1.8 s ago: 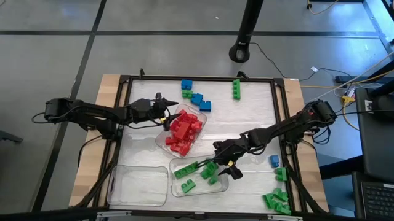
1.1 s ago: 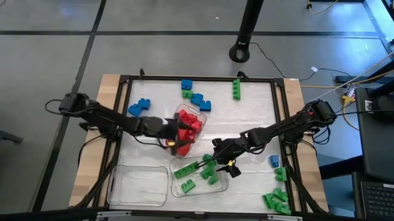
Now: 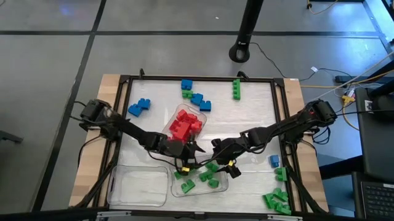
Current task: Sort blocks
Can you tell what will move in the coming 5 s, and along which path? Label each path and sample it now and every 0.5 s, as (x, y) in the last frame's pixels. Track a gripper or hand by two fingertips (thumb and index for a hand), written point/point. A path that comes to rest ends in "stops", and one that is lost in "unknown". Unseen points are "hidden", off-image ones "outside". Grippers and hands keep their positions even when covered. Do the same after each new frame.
clear container of red blocks: (181, 131) (182, 131) (183, 130) (189, 129) (202, 129) (222, 128) (231, 127) stops
robot's left gripper: (206, 152)/(204, 164) (183, 126)/(185, 137) (166, 109)/(172, 118) (165, 110)/(171, 119) (165, 111)/(171, 120) (165, 112)/(171, 121) (165, 112)/(171, 121) (166, 104)/(172, 113) (165, 99)/(171, 108) (165, 99)/(172, 108) (167, 101)/(173, 111)
robot's right gripper: (216, 172)/(211, 162) (208, 136)/(206, 125) (199, 118)/(200, 108) (198, 111)/(199, 107) (205, 105)/(205, 104) (221, 105)/(221, 105) (231, 103)/(231, 103) (230, 105)/(229, 98) (233, 83)/(234, 73) (237, 91)/(242, 84) (235, 90)/(241, 84)

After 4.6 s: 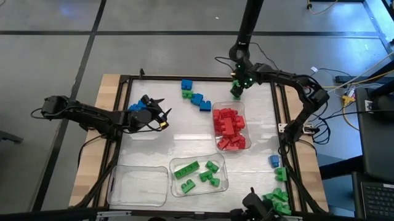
long green block: (236, 90) (236, 90) (237, 90) (237, 90) (237, 86) (218, 92) (211, 115) (207, 139) (203, 164) (202, 169) (203, 169)
robot's right gripper: (235, 91)/(240, 85) (234, 90)/(241, 84) (233, 91)/(241, 86) (233, 93)/(239, 88) (233, 87)/(236, 82) (217, 91)/(218, 85) (208, 142)/(205, 135) (208, 174)/(203, 167) (206, 174)/(202, 163) (194, 134)/(192, 123) (206, 113)/(203, 102)

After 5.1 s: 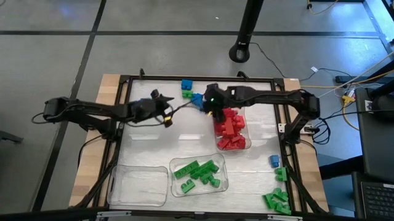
small green block: (187, 94) (187, 94) (187, 94) (187, 94) (187, 95) (188, 96) (189, 96) (188, 96) (188, 96) hidden (195, 138)
human hand: outside outside (166, 219)/(160, 211) (161, 217)/(159, 203) (162, 218)/(159, 204) (163, 219)/(160, 206) (163, 218)/(162, 204) (162, 218)/(160, 205) (162, 218)/(159, 206) outside outside
robot's left gripper: (174, 99)/(179, 108) (186, 88)/(190, 97) (187, 90)/(190, 99) (185, 87)/(187, 95) (184, 89)/(185, 97) (185, 92)/(186, 99) (186, 90)/(187, 97) (187, 91)/(187, 97) (184, 90)/(185, 96) (190, 92)/(192, 99) (194, 134)/(193, 142)
robot's right gripper: (209, 110)/(207, 100) (229, 101)/(228, 91) (234, 114)/(233, 103) stops

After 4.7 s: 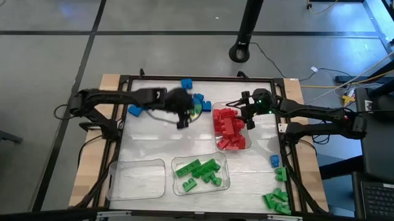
small green block: (196, 109) (194, 156) (196, 168) (196, 170) stops
small green block: (270, 201) (270, 201) (270, 201) (270, 201) (270, 201) (270, 201) (270, 201) (270, 201) hidden hidden (257, 178)
robot's left gripper: (193, 106)/(194, 113) (194, 153)/(193, 161) (195, 168)/(194, 176) (195, 162)/(194, 174) (195, 165)/(195, 177) (203, 168)/(202, 180) stops
robot's right gripper: (234, 117)/(232, 107) (238, 120)/(235, 109) (244, 148)/(239, 137) (247, 156)/(241, 145) (258, 173)/(249, 162) (265, 197)/(259, 186) (276, 204)/(271, 192) (270, 198)/(266, 186) (261, 187)/(257, 176) (259, 182)/(257, 170) (257, 187)/(261, 177)

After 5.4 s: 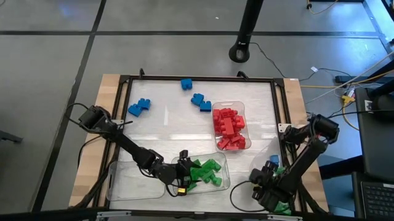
small green block: hidden (254, 176) (251, 175) (243, 174) (240, 174) (240, 173) (242, 172) hidden (231, 172) (223, 174) (216, 176)
robot's right gripper: (255, 184)/(259, 174) (253, 182)/(255, 171) (252, 176)/(253, 172) (251, 174)/(251, 171) (245, 179)/(245, 174) (240, 182)/(241, 167) (241, 176)/(241, 167) (241, 176)/(241, 169) (229, 174)/(228, 166) (215, 173)/(213, 164) (226, 180)/(220, 165)

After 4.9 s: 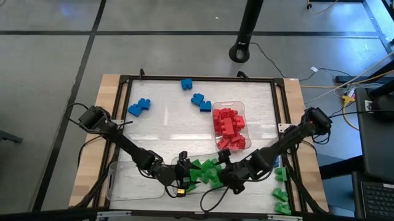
robot's right gripper: (221, 179)/(216, 165) (258, 178)/(256, 164) (278, 202)/(278, 188) (279, 200)/(282, 188) (277, 195)/(280, 184) (278, 193)/(279, 187) (279, 192)/(280, 188) (278, 193)/(279, 188) (277, 189)/(277, 189) (274, 191)/(274, 191) (246, 183)/(246, 183)

